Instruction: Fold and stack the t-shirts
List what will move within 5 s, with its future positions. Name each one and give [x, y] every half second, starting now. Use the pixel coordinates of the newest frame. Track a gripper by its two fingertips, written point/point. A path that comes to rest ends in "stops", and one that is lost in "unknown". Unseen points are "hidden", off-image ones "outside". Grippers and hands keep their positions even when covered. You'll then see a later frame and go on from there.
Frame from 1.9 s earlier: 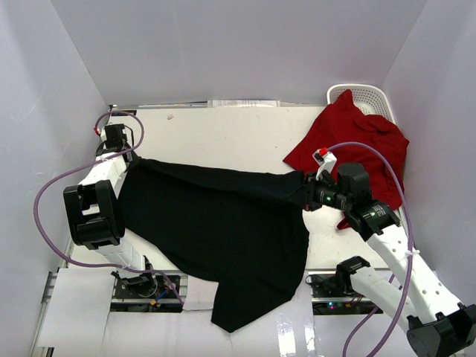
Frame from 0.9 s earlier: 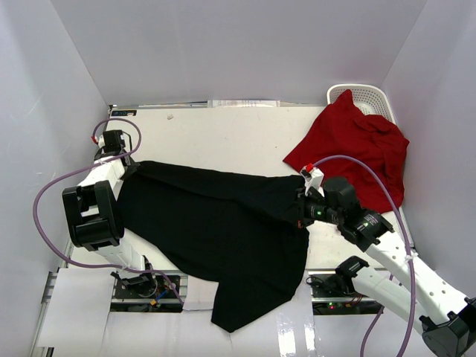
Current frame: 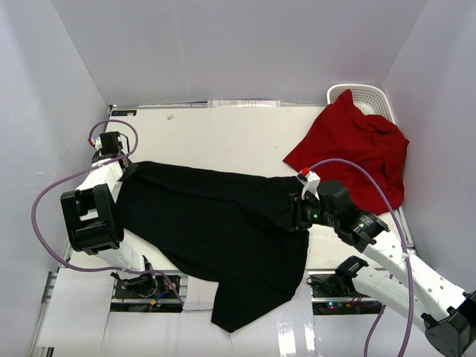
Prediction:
black t-shirt: [223, 231] [223, 231] [223, 231] [223, 231] [223, 230] [223, 221] [224, 204] [223, 191] [223, 186] stops
robot's left gripper: [125, 175]/[129, 172] [115, 176]/[127, 164] [114, 163]/[126, 152] [122, 163]/[134, 153] [132, 165]/[143, 157] [138, 162]/[138, 162] [131, 158]/[131, 158] [128, 147]/[128, 147] [120, 147]/[127, 141] [113, 144]/[120, 137] [129, 163]/[136, 157]
robot's right gripper: [274, 221]/[283, 218] [275, 214]/[290, 210] [289, 193]/[305, 194] [290, 184]/[305, 187] [293, 181]/[302, 183] [292, 175]/[292, 175] [282, 148]/[282, 148] [280, 132]/[280, 132] [275, 115]/[287, 117] [247, 127]/[258, 126] [254, 144]/[265, 144]

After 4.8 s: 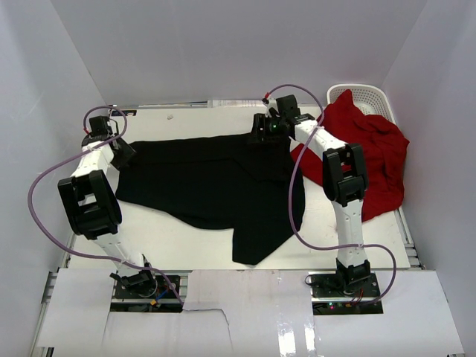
red t-shirt: [355, 156] [355, 156] [355, 156] [356, 157] [358, 159] [361, 160] stops
robot's left gripper: [127, 164]/[135, 157] [130, 161]/[137, 154] [144, 145]/[152, 140] [140, 144]/[149, 139] [140, 145]/[149, 140] [142, 147]/[151, 142] [143, 147]/[153, 142] [145, 148]/[154, 143] [139, 150]/[148, 144] [132, 154]/[139, 148] [135, 158]/[142, 152]
robot's right gripper: [248, 142]/[258, 142] [266, 146]/[278, 146] [293, 144]/[313, 143] [305, 157]/[320, 157] [314, 148]/[314, 148] [364, 107]/[364, 107] [386, 110]/[400, 116] [338, 100]/[355, 105] [270, 149]/[284, 148] [266, 153]/[278, 153] [268, 155]/[279, 154]

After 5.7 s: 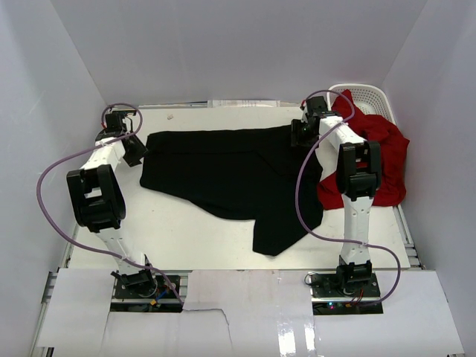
robot's left gripper: [141, 162]/[148, 156] [142, 167]/[149, 161] [135, 179]/[140, 171] [141, 184]/[145, 177] [145, 179]/[148, 174] [152, 169]/[153, 166] [154, 145]/[154, 141] [148, 153]/[148, 149] [141, 176]/[144, 169] [146, 191]/[148, 184] [149, 181]/[149, 179]
robot's right gripper: [291, 149]/[303, 150] [287, 138]/[302, 138] [242, 151]/[256, 146] [224, 177]/[236, 171] [217, 179]/[228, 174] [214, 177]/[217, 176] stops

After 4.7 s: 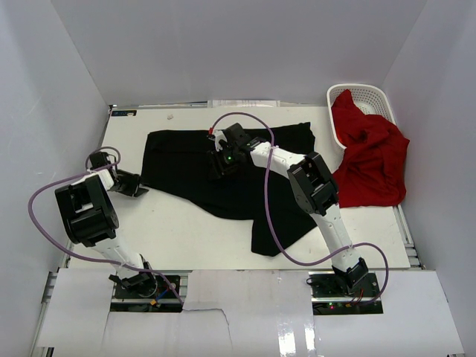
robot's left gripper: [147, 190]/[149, 184] [149, 179]/[149, 179] [151, 173]/[151, 173] [161, 149]/[161, 149] [175, 143]/[175, 143] [168, 139]/[171, 130] [141, 142]/[146, 133] [150, 167]/[159, 161] [153, 170]/[161, 166] [162, 167]/[162, 167] [160, 174]/[160, 174]

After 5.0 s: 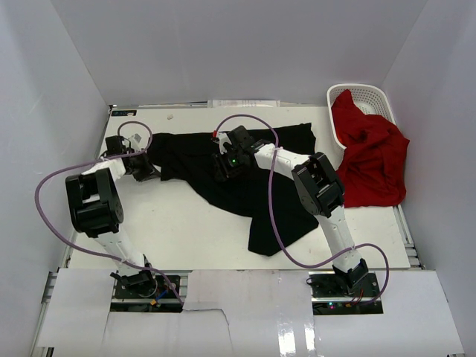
robot's left gripper: [161, 174]/[161, 174] [148, 185]/[148, 185] [139, 192]/[139, 192] [145, 202]/[149, 199] [140, 198]/[147, 193] [146, 193]/[152, 189] [155, 184]/[155, 184] [140, 204]/[140, 204] [129, 217]/[129, 217] [142, 207]/[151, 200] [145, 209]/[156, 202]
robot's right gripper: [216, 181]/[222, 178] [217, 180]/[223, 177] [218, 179]/[225, 176] [220, 178]/[227, 175] [221, 178]/[228, 175] [222, 177]/[229, 174] [223, 177]/[229, 174] [224, 176]/[231, 174] stops

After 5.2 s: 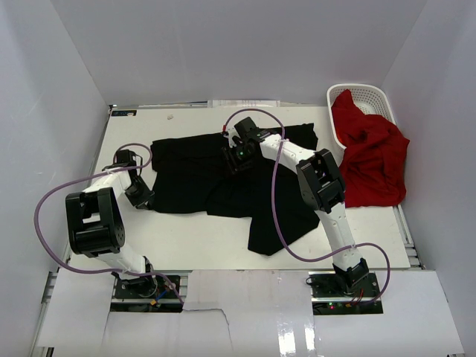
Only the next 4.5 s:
robot's left gripper: [149, 207]/[152, 205] [151, 205]/[151, 205] [145, 211]/[145, 211] [136, 220]/[136, 220] [141, 220]/[142, 217] [116, 211]/[117, 210] [138, 159]/[141, 154] [154, 128]/[160, 123] [156, 127]/[161, 122] [157, 134]/[163, 131]
robot's right gripper: [226, 177]/[234, 174] [219, 178]/[231, 173] [213, 154]/[224, 148] [220, 143]/[232, 139] [221, 145]/[233, 141] [223, 143]/[236, 139] [228, 142]/[243, 138] [257, 140]/[261, 139] [260, 138]/[260, 138] [264, 143]/[264, 143]

